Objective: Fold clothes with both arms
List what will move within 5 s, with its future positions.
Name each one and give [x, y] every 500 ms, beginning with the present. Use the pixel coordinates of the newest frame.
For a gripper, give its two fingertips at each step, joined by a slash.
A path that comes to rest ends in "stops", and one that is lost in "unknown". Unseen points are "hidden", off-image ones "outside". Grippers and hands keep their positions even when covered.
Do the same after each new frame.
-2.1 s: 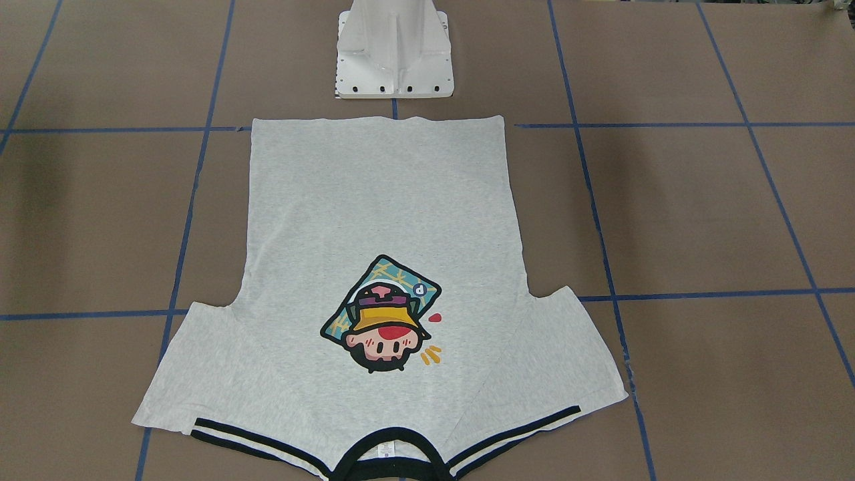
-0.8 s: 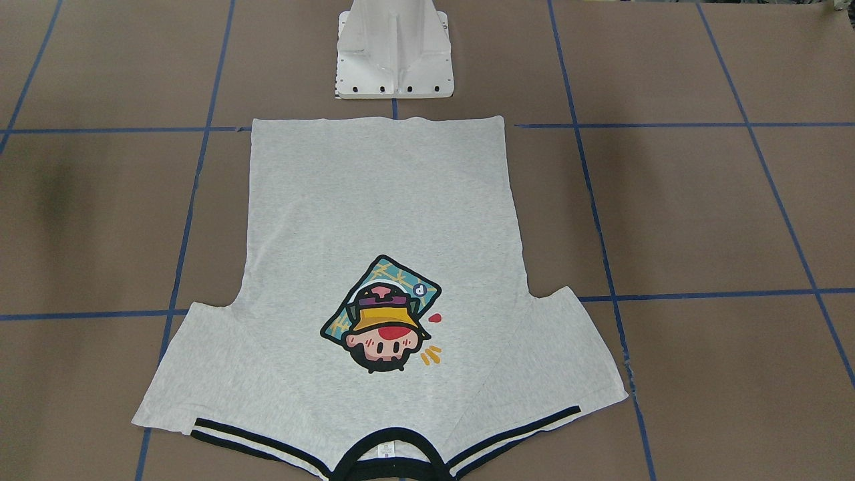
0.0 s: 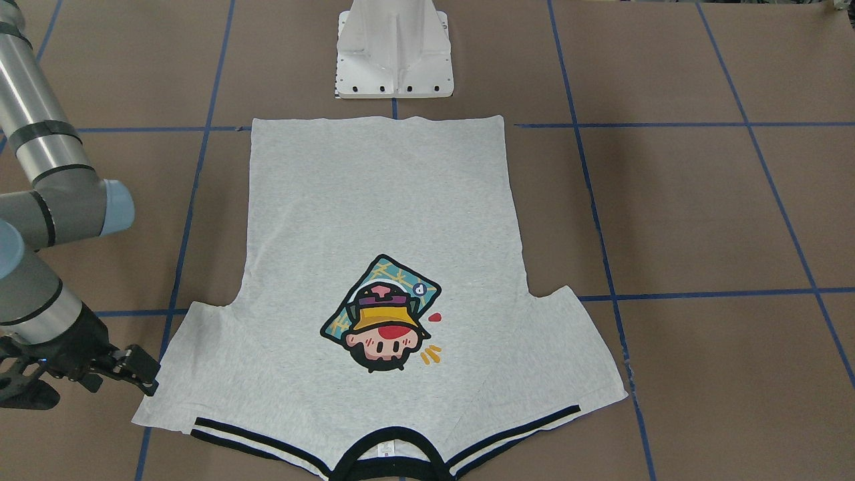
robot's right gripper: [149, 389]/[97, 386] [154, 437]/[110, 425] [156, 435]/[120, 423] [148, 424]/[118, 416] [144, 422]/[127, 417] [139, 423]/[139, 423] [142, 421]/[142, 421] [218, 403]/[218, 403] [281, 407]/[281, 407] [284, 415]/[278, 414] [312, 404]/[272, 398]

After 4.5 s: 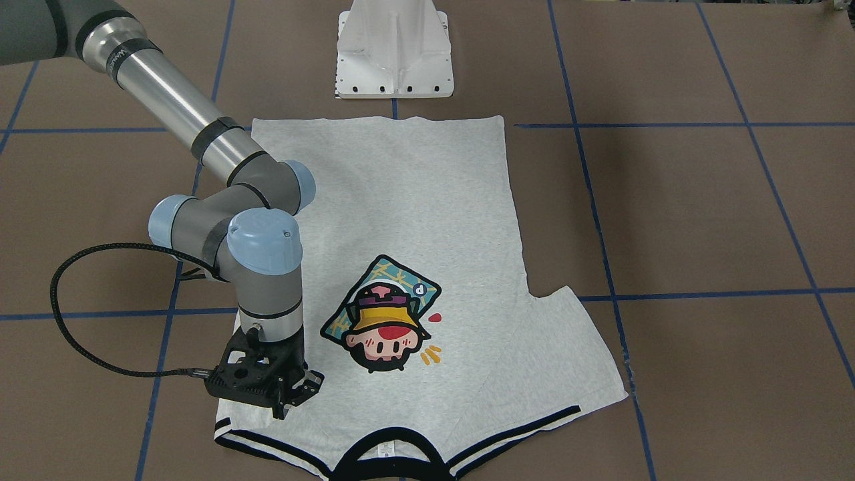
robot's left gripper: outside outside [803, 282]/[752, 275] [712, 335]/[667, 332] [673, 366]/[634, 369] [642, 386]/[618, 388] [628, 393]/[608, 395] [621, 394]/[614, 395] [602, 390]/[602, 390] [518, 379]/[518, 379] [500, 408]/[499, 408]
robot's right gripper: [283, 415]/[279, 414] [312, 405]/[273, 399] [300, 342]/[247, 340] [271, 286]/[221, 289] [255, 262]/[206, 267] [248, 263]/[199, 267] [246, 265]/[197, 268] [249, 265]/[201, 268] [253, 265]/[205, 268] [251, 270]/[202, 273] [248, 277]/[199, 279]

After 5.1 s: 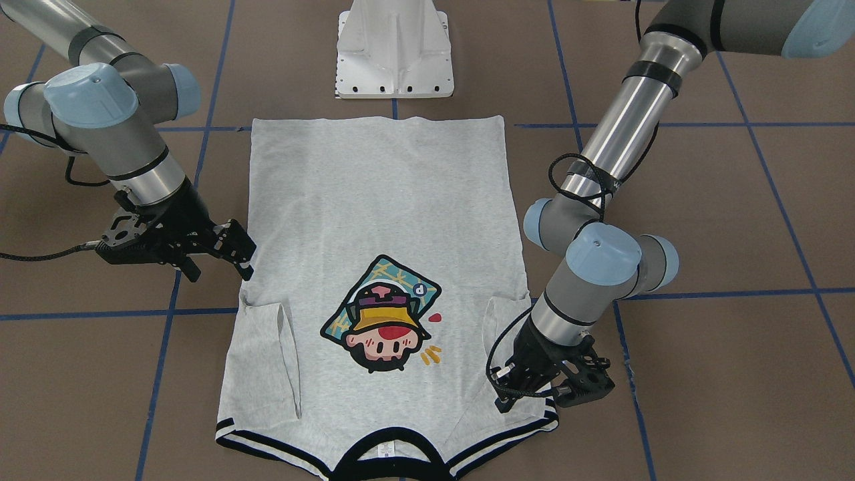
robot's left gripper: [499, 409]/[499, 409] [479, 367]/[448, 367] [456, 265]/[422, 254] [480, 228]/[449, 214] [485, 226]/[455, 211] [487, 231]/[457, 217] [490, 232]/[461, 219] [497, 232]/[468, 219] [504, 227]/[475, 214] [495, 169]/[465, 161] [501, 119]/[469, 125]
robot's right gripper: [248, 278]/[199, 279] [256, 284]/[207, 282] [316, 219]/[274, 213] [318, 139]/[284, 128] [279, 130]/[254, 113] [266, 128]/[246, 111] [265, 128]/[248, 113] [263, 127]/[251, 117] [259, 120]/[259, 120] [263, 111]/[263, 111] [270, 102]/[269, 102]

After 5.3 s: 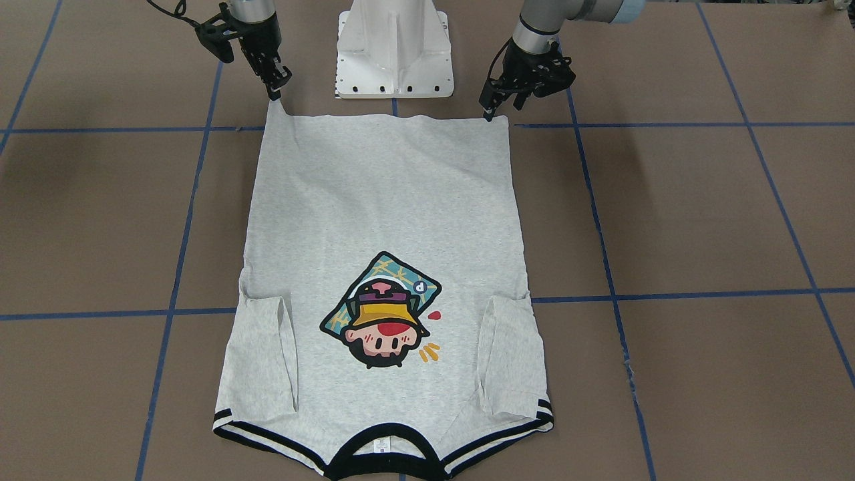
grey printed T-shirt: [385, 298] [385, 298] [385, 298] [385, 298] [385, 298] [386, 284] [387, 266] [387, 269] [388, 278] [389, 297] [390, 313]
robot's left gripper: [515, 111]/[487, 121] [514, 111]/[489, 121] [513, 113]/[491, 121] [506, 118]/[497, 121] [500, 117]/[500, 117] [492, 95]/[492, 95] [488, 52]/[488, 52] [488, 63]/[488, 63] [507, 151]/[507, 151] [540, 233]/[540, 233] [561, 303]/[561, 303]
robot's right gripper: [275, 99]/[275, 99] [276, 101]/[276, 101] [275, 102]/[275, 102] [275, 103]/[275, 102] [274, 103]/[274, 103] [279, 94]/[279, 94] [278, 71]/[277, 71] [264, 95]/[264, 95] [273, 150]/[273, 150] [244, 225]/[243, 225] [229, 303]/[229, 303]

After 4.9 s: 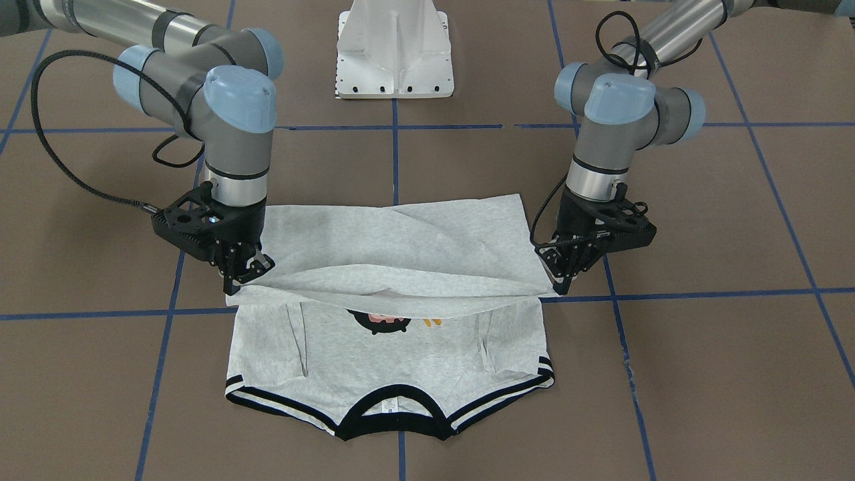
grey printed T-shirt: [390, 313] [389, 315] [388, 318] [386, 320] [386, 321] [386, 321] [386, 321] [386, 321] [386, 321] [372, 302] [356, 281]
robot's left gripper: [560, 293]/[559, 293] [559, 331]/[559, 331] [557, 339]/[557, 339] [553, 340]/[550, 341] [551, 337]/[544, 338] [559, 340]/[552, 341] [556, 338]/[550, 339] [555, 336]/[548, 338] [556, 337]/[550, 338] [557, 338]/[550, 339] [547, 330]/[540, 331]
robot's right gripper: [232, 291]/[232, 291] [229, 344]/[229, 343] [231, 359]/[231, 359] [233, 361]/[216, 352] [245, 305]/[206, 284] [257, 272]/[224, 248] [264, 249]/[233, 226] [255, 243]/[225, 220] [247, 242]/[232, 228] [242, 233]/[241, 232] [233, 184]/[232, 184]

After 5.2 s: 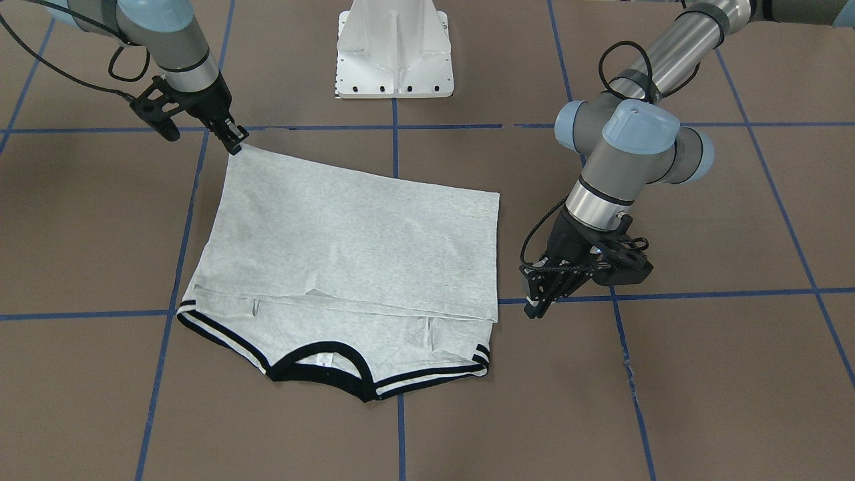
grey printed T-shirt: [350, 273] [329, 222] [316, 194] [309, 180] [308, 174] [310, 173] [313, 173] [322, 178] [331, 183] [349, 203] [392, 256]
robot's left gripper: [535, 316]/[529, 317] [492, 262]/[485, 263] [474, 218]/[463, 218] [470, 179]/[451, 180] [468, 153]/[444, 164] [462, 133]/[439, 147] [459, 135]/[440, 148] [462, 147]/[448, 157] [461, 162]/[461, 163] [493, 214]/[492, 214] [531, 325]/[530, 326]
robot's right gripper: [236, 151]/[235, 150] [248, 87]/[247, 86] [249, 40]/[247, 39] [266, 52]/[243, 36] [288, 141]/[251, 116] [280, 194]/[241, 172] [279, 209]/[241, 187] [279, 209]/[240, 187] [280, 209]/[242, 186] [283, 206]/[244, 184] [287, 205]/[248, 185]

